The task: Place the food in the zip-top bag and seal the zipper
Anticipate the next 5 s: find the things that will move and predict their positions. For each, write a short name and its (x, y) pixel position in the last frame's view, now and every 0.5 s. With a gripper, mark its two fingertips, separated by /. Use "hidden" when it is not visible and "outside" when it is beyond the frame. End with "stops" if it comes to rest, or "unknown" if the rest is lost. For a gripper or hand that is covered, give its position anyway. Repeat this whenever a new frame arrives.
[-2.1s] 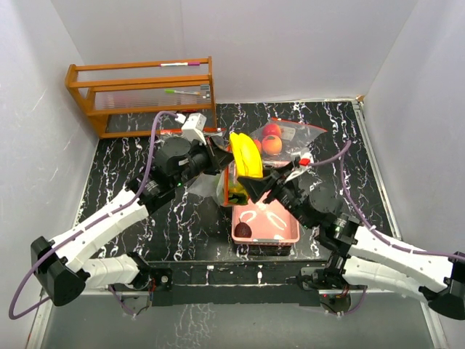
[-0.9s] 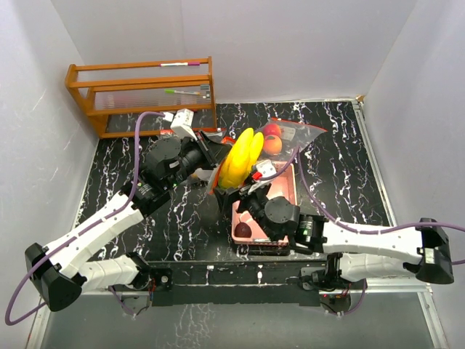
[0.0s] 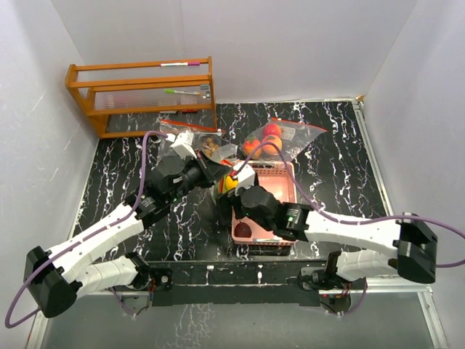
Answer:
clear zip-top bag with orange zipper: (226, 179) (220, 182) (220, 186) (218, 184) (216, 182) (213, 183) (210, 184) (211, 182) (214, 180) (215, 186) (214, 189)
yellow banana bunch: (232, 185) (234, 191) (239, 201) (236, 198) (233, 195) (233, 195) (233, 194) (232, 193) (232, 191) (235, 191) (237, 192)
green leafy vegetable: (221, 188) (217, 196) (220, 201) (218, 200) (215, 199) (214, 198) (213, 198) (213, 197) (216, 196) (225, 203) (229, 207)
robot's right gripper: (215, 206)/(238, 191) (227, 199)/(251, 186) (250, 227)/(270, 215) (249, 223)/(270, 209) (250, 209)/(253, 207) (237, 208)/(250, 195) (240, 208)/(260, 192) (239, 212)/(256, 195) (241, 204)/(250, 194) (230, 189)/(235, 183) (216, 190)/(221, 184)

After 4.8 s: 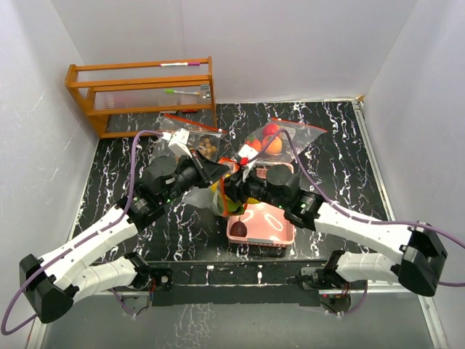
clear zip-top bag with orange zipper: (215, 189) (213, 189) (210, 175) (207, 167) (206, 166) (207, 165) (207, 164) (206, 164) (205, 162) (204, 156) (215, 157)
yellow banana bunch: (237, 191) (237, 192) (234, 175) (234, 167) (233, 167) (233, 166) (232, 166) (231, 166) (229, 165) (226, 161) (225, 151)
green leafy vegetable: (230, 207) (228, 207) (225, 191) (225, 185) (225, 184) (224, 184) (221, 183) (218, 184) (215, 183) (212, 181) (224, 172)
robot's left gripper: (228, 167)/(229, 166) (225, 165)/(226, 164) (221, 151)/(221, 151) (218, 140)/(218, 140) (218, 140)/(219, 140) (218, 141)/(219, 140) (217, 140)/(218, 140) (218, 144)/(219, 144) (221, 145)/(222, 145) (221, 145)/(222, 145) (213, 147)/(214, 147)
robot's right gripper: (217, 186)/(221, 181) (226, 185)/(238, 173) (249, 195)/(264, 188) (248, 196)/(257, 197) (246, 194)/(252, 197) (241, 188)/(248, 191) (238, 184)/(244, 187) (234, 180)/(239, 184) (226, 179)/(231, 182) (218, 172)/(221, 174) (226, 164)/(227, 164)

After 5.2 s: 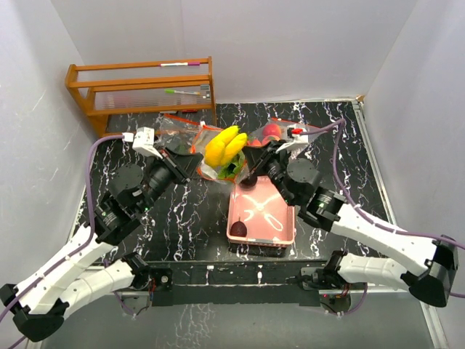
clear zip-top bag with orange zipper: (222, 158) (221, 163) (207, 166) (191, 184) (185, 200) (195, 199) (186, 198) (189, 200) (188, 200) (191, 199) (192, 198)
yellow banana bunch: (225, 146) (222, 159) (203, 168) (184, 186) (179, 201) (190, 196) (185, 196) (187, 197) (187, 197) (191, 198) (193, 198)
green leafy vegetable: (231, 167) (229, 172) (221, 176) (202, 196) (189, 215) (195, 213) (193, 211) (193, 214) stops
dark purple plum: (248, 180) (248, 180) (248, 180) hidden hidden hidden hidden hidden hidden (204, 201) hidden
robot's left gripper: (202, 154)/(203, 154) (204, 155)/(205, 155) (189, 114)/(190, 114) (173, 162)/(174, 163) (184, 177)/(185, 177) (181, 175)/(181, 175) (179, 175)/(180, 175) (179, 177)/(180, 177) (179, 177)/(180, 177) (185, 175)/(186, 175) (189, 176)/(190, 176)
robot's right gripper: (244, 147)/(245, 147) (245, 161)/(246, 161) (224, 158)/(226, 157) (222, 182)/(223, 181) (232, 185)/(256, 179) (244, 179)/(269, 179) (239, 181)/(263, 182) (244, 177)/(259, 180) (247, 171)/(262, 173) (202, 201)/(214, 190) (192, 208)/(204, 197)

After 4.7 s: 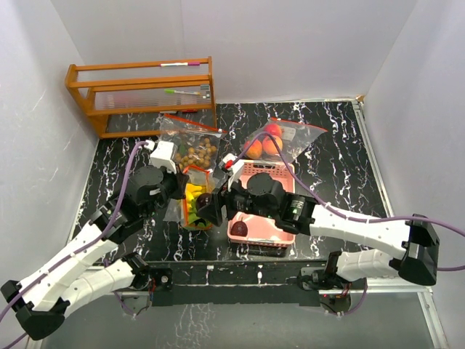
clear zip-top bag with orange zipper: (191, 198) (193, 198) (194, 198) (196, 198) (197, 198) (199, 197) (200, 197) (202, 197) (203, 197) stops
yellow banana bunch: (193, 198) (194, 198) (195, 199) (196, 200) (197, 200) (199, 201) (200, 202) (201, 202) (202, 203) stops
green leafy vegetable: (195, 216) (197, 215) (199, 214) (201, 214) (202, 213) (204, 212) (206, 211) (207, 210) (209, 210) (211, 209) (212, 208)
dark red fruit with stem: (239, 229) (240, 229) (242, 229) (243, 229) (245, 229) (246, 229) (247, 229) (249, 229) (250, 229) stops
robot's left gripper: (187, 175)/(188, 175) (188, 176)/(189, 176) (186, 177)/(186, 177) (185, 175)/(186, 175) (186, 175)/(187, 175) (189, 175)/(190, 175) (190, 173)/(190, 173) (189, 174)/(190, 174) (189, 174)/(190, 174) (186, 175)/(187, 175) (192, 166)/(193, 166)
robot's right gripper: (198, 210)/(209, 198) (190, 205)/(206, 193) (199, 191)/(218, 179) (203, 231)/(206, 227) (202, 224)/(205, 221) (193, 222)/(195, 220) (195, 209)/(207, 200) (211, 196)/(231, 188) (209, 205)/(226, 198) (210, 190)/(211, 189) (214, 174)/(216, 173)

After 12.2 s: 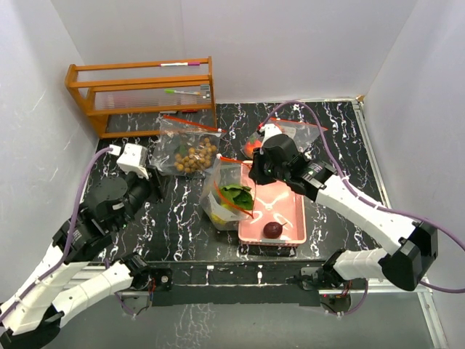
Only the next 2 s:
robot's left gripper: (162, 172)/(172, 174) (184, 180)/(200, 184) (202, 178)/(219, 182) (220, 177)/(220, 177) (222, 172)/(223, 172)
robot's right gripper: (249, 175)/(251, 174) (245, 168)/(247, 168) (244, 170)/(246, 169) (242, 173)/(244, 172) (239, 177)/(246, 174)

